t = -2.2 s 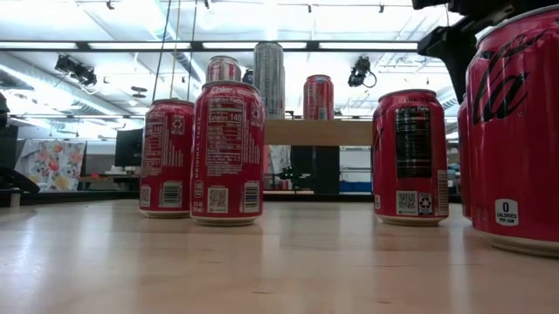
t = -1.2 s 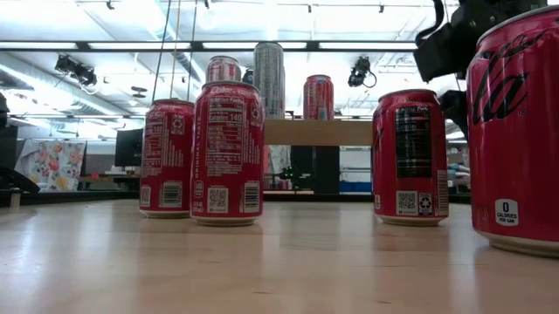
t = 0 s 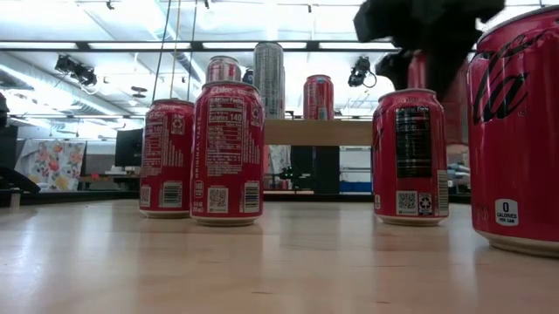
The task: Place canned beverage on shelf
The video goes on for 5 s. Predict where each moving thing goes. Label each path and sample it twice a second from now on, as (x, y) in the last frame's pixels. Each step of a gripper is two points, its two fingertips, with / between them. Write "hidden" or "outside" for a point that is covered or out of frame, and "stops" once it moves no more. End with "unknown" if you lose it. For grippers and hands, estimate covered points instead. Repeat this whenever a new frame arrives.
red soda can with blue patch: (444, 92) (409, 79) (374, 65) (364, 75) (357, 81) (355, 85) stops
robot's right gripper: (434, 106)/(409, 118) (400, 84)/(382, 96) (354, 56)/(347, 67) (356, 78)/(351, 88) (340, 82)/(335, 91) (342, 82)/(337, 92) (343, 84)/(338, 93) (335, 84)/(331, 91) (333, 55)/(333, 61) (371, 42)/(375, 49) (378, 80)/(381, 87)

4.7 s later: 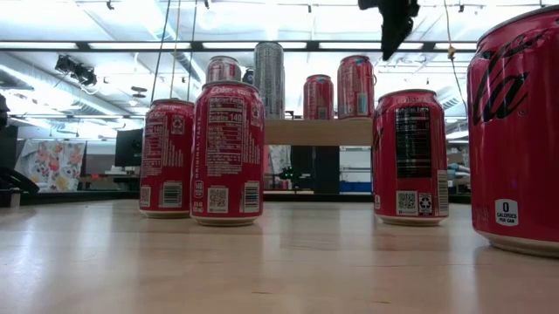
red soda can with blue patch: (355, 88) (351, 89) (341, 91) (332, 91) (324, 90) (319, 89) stops
robot's right gripper: (381, 52)/(384, 61) (376, 98)/(379, 104) (357, 103)/(360, 107) (348, 96)/(348, 101) (337, 87)/(336, 93) (361, 87)/(360, 94) (399, 32)/(384, 57) (413, 24)/(400, 46) (414, 24)/(398, 54) (410, 75)/(380, 99) (424, 103)/(387, 120)

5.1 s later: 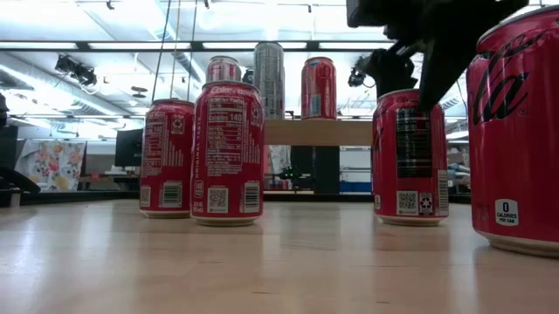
red cola can with black label: (410, 158) (397, 159) (380, 103) (367, 62) (367, 72) (360, 92) (352, 99) stops
robot's right gripper: (422, 111)/(385, 126) (396, 148)/(371, 158) (378, 94)/(361, 111) (363, 54)/(353, 69) (360, 64)/(358, 73) (352, 88)/(353, 95) (346, 96)/(346, 104) (343, 103)/(345, 109) (341, 85)/(342, 94) (341, 78)/(340, 88) (332, 62)/(332, 71)

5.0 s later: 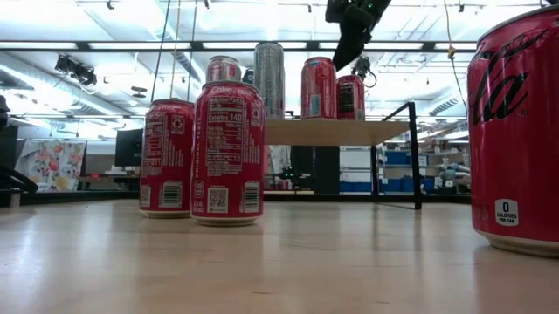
robot's right gripper: (332, 62)/(332, 71) (323, 68)/(323, 77) (323, 75)/(323, 85) (314, 80)/(315, 92) (306, 78)/(308, 88) (308, 83)/(310, 93) (310, 76)/(313, 87) (324, 45)/(326, 59) (355, 55)/(357, 65) (369, 88)/(369, 96) (364, 105)/(362, 108)

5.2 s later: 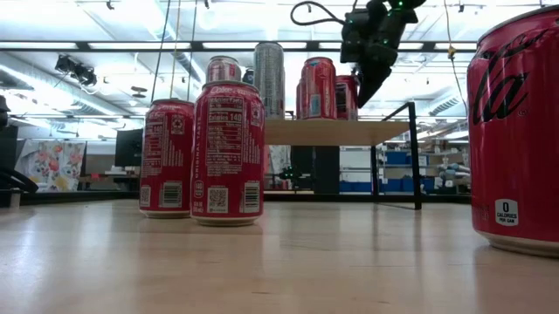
red soda can with blue patch: (319, 89) (319, 89) (319, 89) (319, 89) (319, 89) (316, 89) (307, 90) (297, 92) (292, 92) stops
red cola can with black label: (343, 99) (337, 100) (332, 100) (326, 101) (321, 101) stops
red soda can: (310, 100) (305, 100) (299, 100) (294, 101) (289, 101) (289, 101) (289, 101) (289, 101) hidden hidden hidden
tall silver can: (272, 92) (271, 92) (269, 92) (265, 93) (260, 93) (260, 93) (260, 93) (260, 93) (260, 93) hidden hidden
robot's right gripper: (359, 104)/(358, 107) (346, 100)/(345, 102) (349, 102)/(348, 104) (335, 107)/(335, 108) (355, 87)/(355, 91) (340, 85)/(340, 90) (324, 98)/(325, 101) (312, 90)/(314, 93) (307, 85)/(309, 89) (324, 60)/(324, 66) (361, 9)/(355, 27)

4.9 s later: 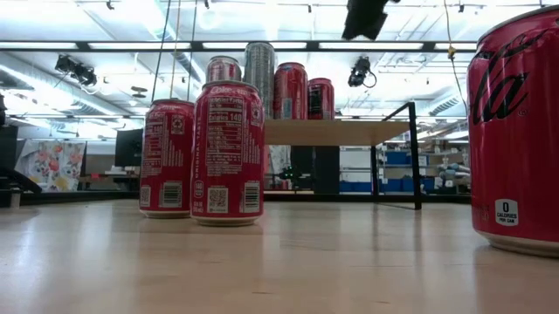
red cola can with black label: (540, 133) (540, 133) (540, 133) (540, 133) (540, 133) (540, 133) (525, 134) (484, 140) (435, 133) (397, 97) (382, 78)
robot's right gripper: (347, 30)/(344, 40) outside outside outside/(480, 31) outside/(470, 51) outside/(479, 103) (546, 50)/(459, 99) (486, 61)/(429, 100) (429, 62)/(395, 93) (392, 44)/(378, 70) (363, 29)/(357, 48)

